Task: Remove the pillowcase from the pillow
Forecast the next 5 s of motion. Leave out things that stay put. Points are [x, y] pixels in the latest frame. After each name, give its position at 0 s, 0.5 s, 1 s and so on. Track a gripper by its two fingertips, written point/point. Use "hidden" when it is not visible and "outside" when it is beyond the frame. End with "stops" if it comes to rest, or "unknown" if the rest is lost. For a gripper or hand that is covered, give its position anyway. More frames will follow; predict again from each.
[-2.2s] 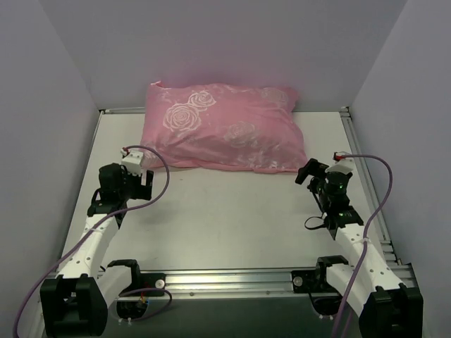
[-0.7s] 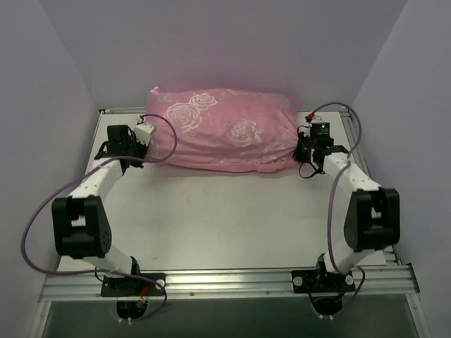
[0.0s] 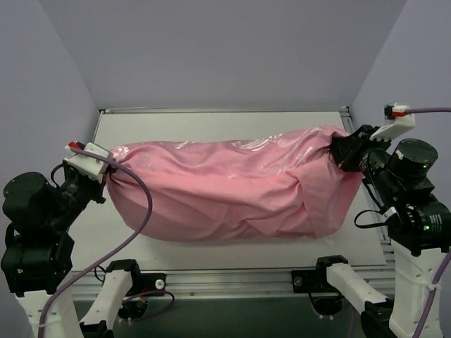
pink pillowcase: [236, 187] [216, 166] [207, 161] [183, 168] [149, 187] [149, 188] [149, 187] [147, 184] stops
white pillow: [236, 189] [216, 167] [207, 162] [183, 168] [149, 187] [149, 188] [149, 187] stops
robot's left gripper: [112, 159]/[112, 159] [128, 136]/[129, 136] [120, 119]/[141, 122] [133, 145]/[153, 152] [166, 151]/[182, 168] [169, 174]/[169, 174] [164, 173]/[164, 173] [159, 170]/[159, 170] [202, 143]/[212, 164] [223, 167]/[228, 183] [222, 182]/[224, 198]
robot's right gripper: [327, 137]/[327, 137] [283, 116]/[292, 120] [276, 115]/[291, 121] [248, 161]/[258, 162] [230, 180]/[241, 180] [188, 178]/[202, 176] [209, 180]/[216, 179] [242, 181]/[242, 181] [230, 183]/[230, 183] [231, 184]/[231, 184] [240, 175]/[240, 175]

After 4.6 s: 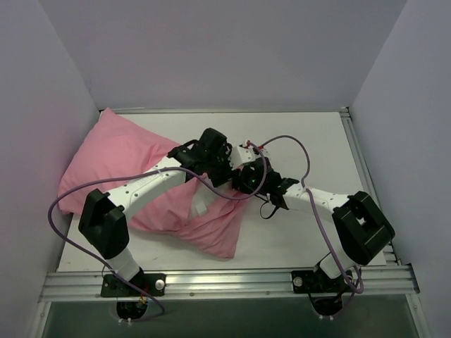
pink pillowcase: [147, 184] [148, 183] [149, 182] [150, 181] [152, 179] [151, 179] [147, 177] [143, 172] stops
white pillow: [148, 184] [149, 183] [150, 182] [151, 181] [152, 179] [151, 178] [148, 175] [145, 169] [145, 165] stops
robot's left gripper: [223, 166]/[228, 182] [222, 180]/[224, 198] [228, 170]/[231, 188] [223, 180]/[223, 180] [210, 183]/[210, 183] [208, 167]/[208, 167] [215, 156]/[215, 156] [207, 140]/[207, 140] [189, 110]/[189, 110] [199, 125]/[199, 126] [202, 127]/[202, 127]
robot's right gripper: [233, 184]/[233, 184] [239, 176]/[239, 176] [236, 179]/[236, 179] [244, 175]/[244, 175] [246, 156]/[246, 156] [236, 166]/[242, 167] [220, 163]/[234, 163] [232, 189]/[232, 189] [244, 215]/[244, 215] [238, 170]/[244, 170] [218, 161]/[232, 164]

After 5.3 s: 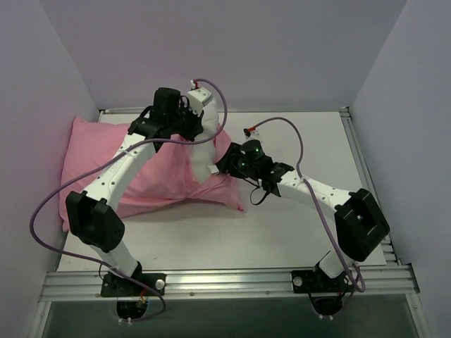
pink pillowcase: [143, 168] [143, 168] [143, 168] [142, 168] [139, 168] [134, 168] [133, 170] [132, 171] [130, 171] [128, 170] [126, 172]
robot's left gripper: [202, 129]/[202, 129] [202, 130]/[202, 130] [203, 132]/[203, 132] [199, 128]/[199, 128] [179, 100]/[179, 100] [189, 118]/[189, 118] [202, 128]/[202, 128] [202, 129]/[202, 129] [192, 121]/[209, 133] [168, 153]/[184, 170] [173, 172]/[173, 172]
robot's right gripper: [216, 166]/[222, 168] [215, 153]/[224, 155] [215, 155]/[223, 157] [229, 170]/[231, 171] [229, 183]/[229, 183] [221, 176]/[237, 175] [212, 159]/[233, 153] [190, 174]/[206, 167] [189, 170]/[190, 170] [189, 170]/[191, 170] [193, 171]/[194, 172]

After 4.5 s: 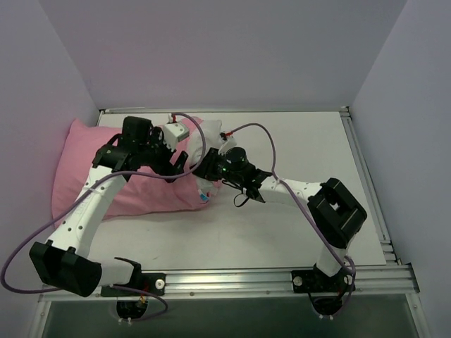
pink pillowcase: [128, 170] [126, 172] [124, 174] [118, 173] [118, 173] [118, 173] [117, 174] [116, 177] [114, 181] [116, 182] [132, 181]
white pillow: [137, 168] [146, 170] [154, 172] [148, 175] [149, 175] [149, 175] [149, 176] [149, 180] [150, 186] [152, 188] [166, 188]
robot's left gripper: [167, 156]/[184, 173] [172, 173]/[172, 173] [142, 184]/[142, 184] [118, 193]/[123, 195] [127, 166]/[140, 184] [177, 135]/[189, 151] [183, 134]/[188, 138] [174, 134]/[174, 134] [141, 146]/[141, 146] [131, 117]/[148, 126] [127, 187]/[144, 202]
robot's right gripper: [189, 170]/[190, 170] [193, 172]/[195, 172] [221, 173]/[222, 174] [229, 189]/[229, 189] [222, 186]/[229, 186] [211, 138]/[230, 140] [205, 148]/[214, 150] [214, 158]/[214, 158] [219, 170]/[219, 170] [227, 170]/[228, 170] [239, 172]/[239, 172]

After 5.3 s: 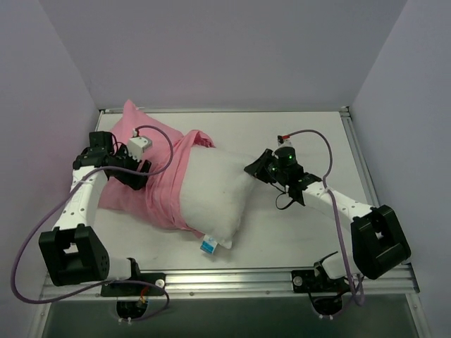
pink pillowcase: [147, 173] [154, 143] [150, 140] [151, 137] [153, 133] [152, 134] [151, 134] [147, 132] [141, 131] [144, 135] [151, 144]
white pillow: [178, 181] [179, 159] [176, 158] [176, 154] [175, 150] [176, 152] [176, 152] [172, 147] [168, 144] [174, 147] [189, 153]
robot's left gripper: [132, 174]/[147, 184] [141, 151]/[157, 166] [169, 192]/[181, 209] [173, 190]/[173, 190] [153, 181]/[153, 181] [159, 179]/[159, 179] [161, 180]/[161, 180] [164, 179]/[164, 179] [158, 175]/[165, 182] [155, 174]/[155, 174] [133, 164]/[133, 164]
robot's right gripper: [246, 169]/[247, 170] [244, 158]/[245, 159] [244, 158]/[244, 159] [246, 158]/[247, 158] [244, 155]/[245, 155] [214, 157]/[232, 146] [187, 222]/[193, 201] [205, 195]/[205, 194] [205, 184]/[205, 183] [211, 182]/[212, 181] [238, 178]/[239, 177]

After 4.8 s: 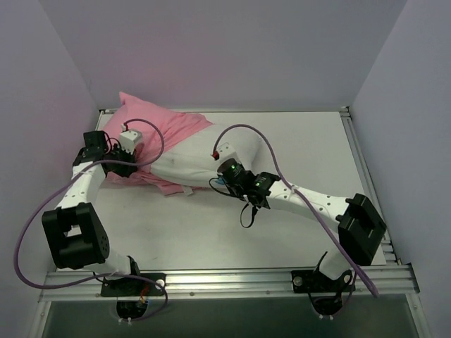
pink pillowcase: [150, 142] [153, 147] [155, 151] [156, 151] [150, 154] [147, 153] [143, 154] [131, 156] [132, 158] [138, 163] [146, 168]
white pillow: [187, 151] [192, 156] [197, 159] [196, 164] [195, 168] [195, 169] [192, 168] [182, 166] [181, 165] [190, 166] [201, 166]
robot's left gripper: [135, 169]/[135, 169] [134, 167]/[134, 167] [147, 184]/[147, 184] [151, 189]/[155, 193] [181, 140]/[192, 158] [198, 146]/[198, 146] [174, 119]/[175, 119] [146, 116]/[146, 116] [142, 114]/[162, 122] [133, 130]/[153, 137] [104, 162]/[122, 170]
robot's right gripper: [233, 181]/[234, 180] [244, 178]/[245, 177] [241, 186]/[257, 179] [218, 146]/[218, 146] [216, 172]/[216, 172] [214, 171]/[214, 171] [213, 176]/[213, 176] [211, 177]/[211, 177] [222, 176]/[222, 176] [233, 173]/[233, 173] [249, 170]/[249, 170]

